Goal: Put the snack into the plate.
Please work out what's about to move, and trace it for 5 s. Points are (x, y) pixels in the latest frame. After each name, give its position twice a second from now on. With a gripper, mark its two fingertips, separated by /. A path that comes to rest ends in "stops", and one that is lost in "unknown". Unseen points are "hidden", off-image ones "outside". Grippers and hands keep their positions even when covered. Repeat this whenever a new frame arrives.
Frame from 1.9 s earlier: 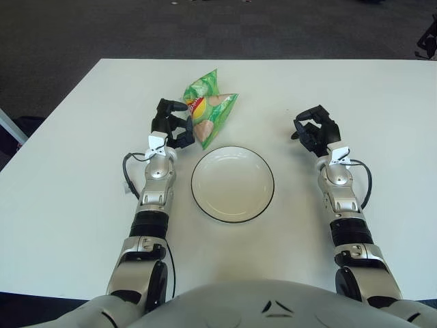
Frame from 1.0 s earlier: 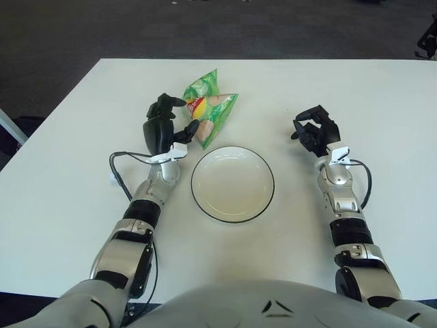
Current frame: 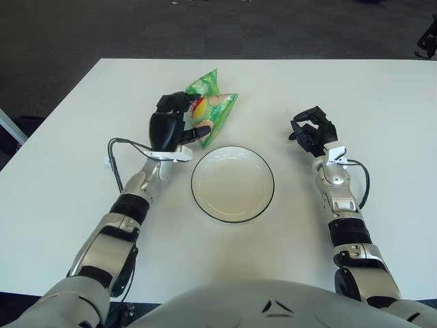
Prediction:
left gripper: (210, 128)/(200, 96) (213, 127)/(199, 84) (215, 125)/(199, 81) (220, 123)/(203, 78) (229, 119)/(213, 74) (235, 116)/(223, 69) (232, 114)/(223, 69) (225, 113)/(216, 75) (221, 113)/(212, 80) (224, 117)/(216, 83) (228, 121)/(221, 88)

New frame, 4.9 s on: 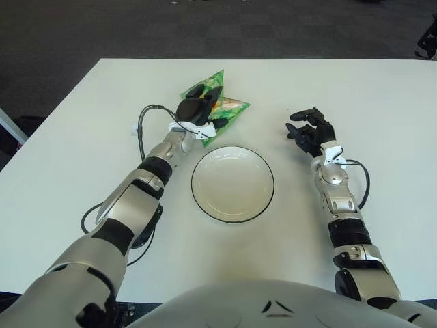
green chip bag: (212, 107) (213, 107) (213, 107) (212, 107) (210, 107) (212, 107) (217, 103) (223, 87) (227, 80) (228, 95) (228, 121)
left gripper: (228, 120)/(221, 87) (228, 122)/(221, 92) (227, 124)/(221, 98) (226, 122)/(216, 98) (220, 122)/(213, 99) (219, 122)/(214, 99) (222, 119)/(219, 95) (225, 113)/(220, 84) (222, 115)/(221, 83) (217, 128)/(221, 97) (212, 145)/(222, 118)

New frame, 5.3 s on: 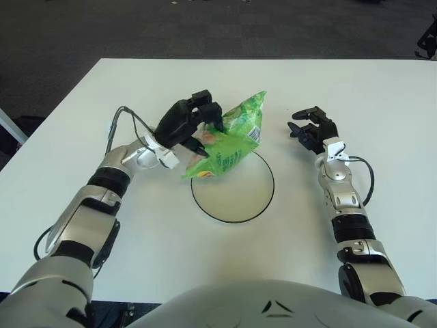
green chip bag: (227, 137) (225, 139) (230, 140) (236, 143) (241, 151) stops
left gripper: (208, 156)/(222, 131) (202, 158)/(217, 134) (196, 164)/(225, 132) (190, 171)/(235, 127) (184, 173)/(237, 120) (168, 171)/(226, 111) (153, 162)/(212, 96) (139, 111)/(171, 42) (147, 73)/(165, 53) (165, 72)/(176, 65) (179, 81)/(182, 77)

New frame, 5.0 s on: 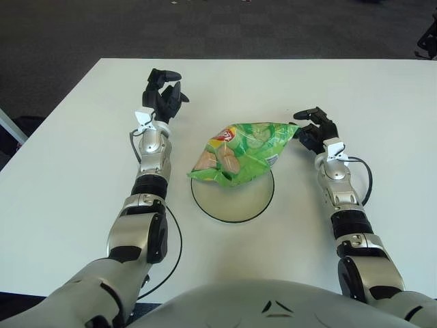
left gripper: (179, 81)/(182, 77) (174, 102)/(178, 98) (176, 102)/(179, 98) (175, 111)/(177, 107) (174, 108)/(176, 103) (173, 106)/(175, 102) (168, 105)/(172, 101) (164, 102)/(168, 98) (165, 102)/(170, 96) (173, 105)/(176, 99) (178, 113)/(180, 109)
right gripper: (290, 122)/(294, 116) (289, 121)/(293, 115) (288, 118)/(292, 112) (291, 116)/(295, 112) (292, 114)/(296, 110) (293, 114)/(296, 109) (296, 111)/(299, 109) (301, 107)/(302, 105) (304, 103)/(305, 101) (301, 108)/(302, 106) (298, 111)/(298, 111)

